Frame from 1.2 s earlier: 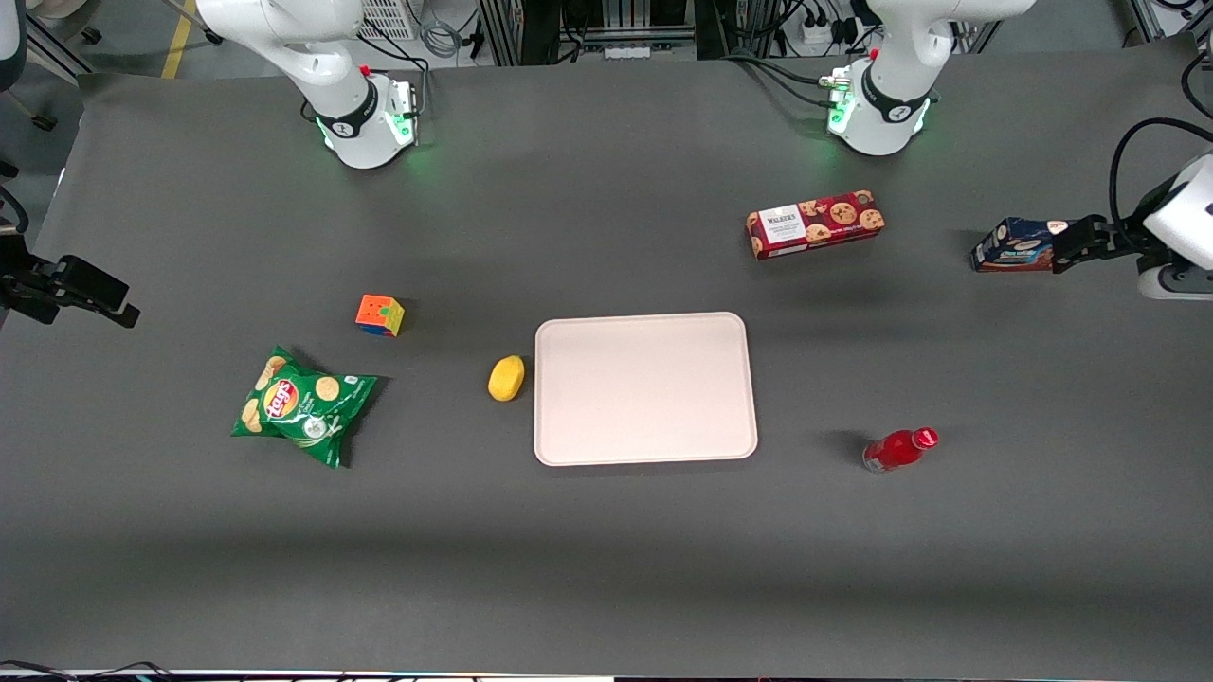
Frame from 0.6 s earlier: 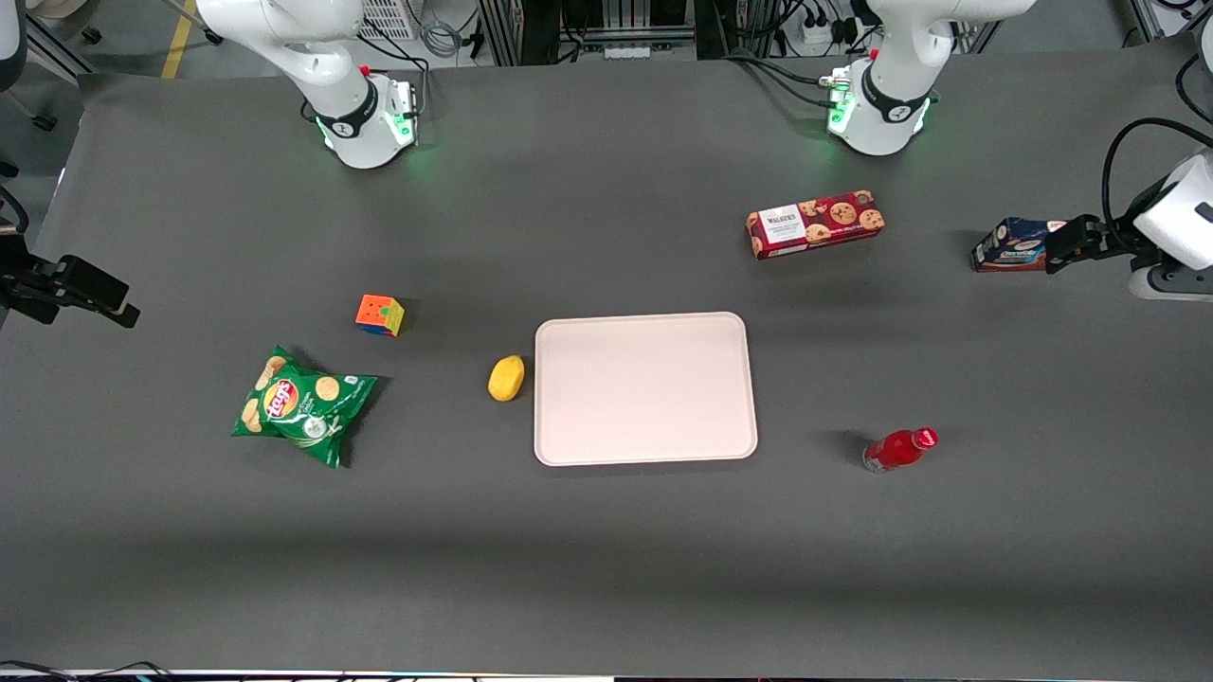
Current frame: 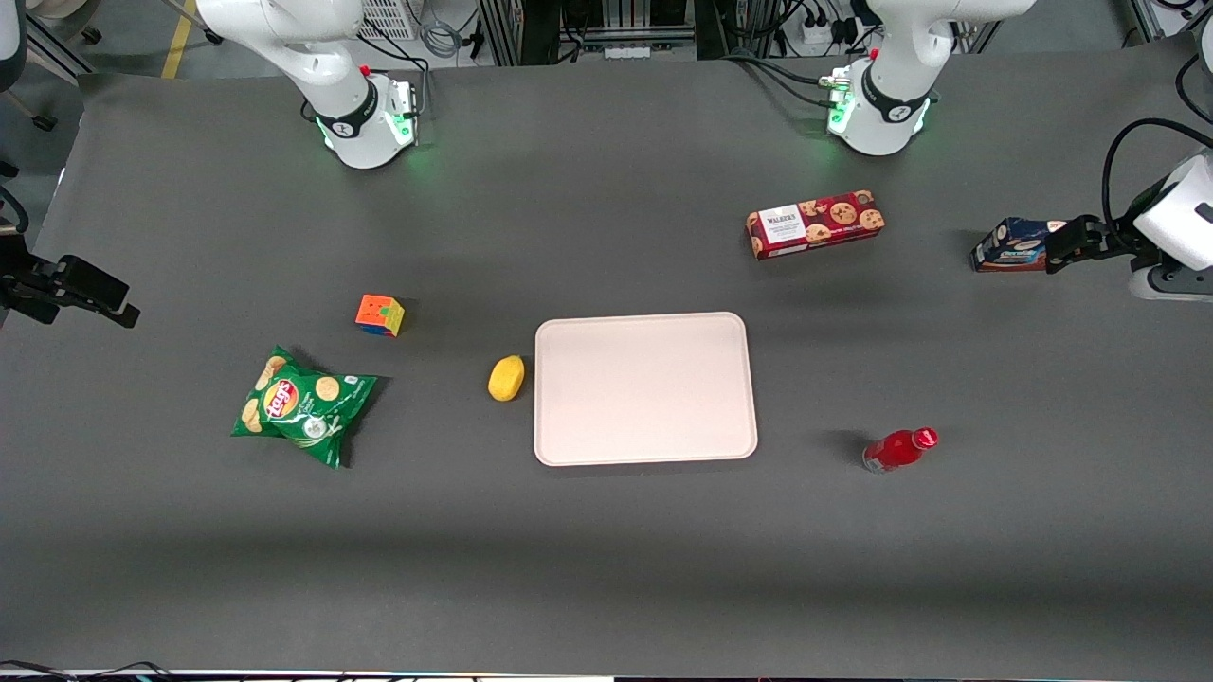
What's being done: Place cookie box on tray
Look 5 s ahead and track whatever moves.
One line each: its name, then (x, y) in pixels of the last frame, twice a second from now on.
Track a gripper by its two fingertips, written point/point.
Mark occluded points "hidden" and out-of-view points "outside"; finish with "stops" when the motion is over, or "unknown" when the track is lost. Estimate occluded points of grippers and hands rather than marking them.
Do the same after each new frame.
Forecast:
blue cookie box: (1037, 244) (1037, 244) (1037, 244) (1037, 244) (1037, 244) (1037, 244) (1037, 244) (1037, 244) (1037, 240) (1049, 239) (1098, 225)
right gripper: (1048, 267)/(1046, 243) (1045, 277)/(1044, 253) (1058, 280)/(1058, 260) outside outside (1126, 227)/(1131, 180) (1102, 236)/(1088, 195) (1089, 244)/(1077, 203) (1077, 246)/(1071, 211) (1085, 247)/(1084, 220) (1134, 242)/(1139, 220)

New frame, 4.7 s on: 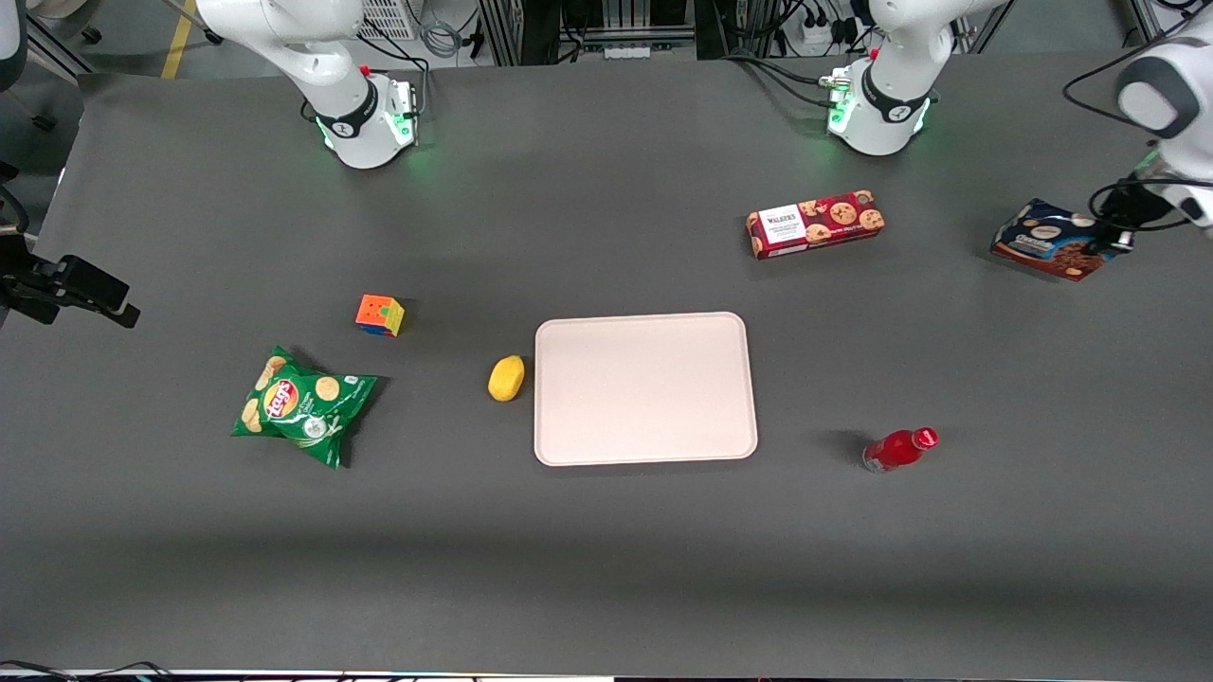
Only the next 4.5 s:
blue cookie box: (1058, 241) (1126, 215) (1048, 197) (866, 240) (767, 328) (732, 374) (732, 394) stops
right gripper: (1094, 248)/(1094, 224) (1162, 237)/(1169, 217) (1074, 224)/(1080, 199) (877, 266)/(878, 242) (767, 351)/(767, 328) (725, 396)/(729, 374) (748, 392)/(749, 369) (880, 337)/(875, 313) (1006, 253)/(1004, 224) (1071, 197)/(1077, 167)

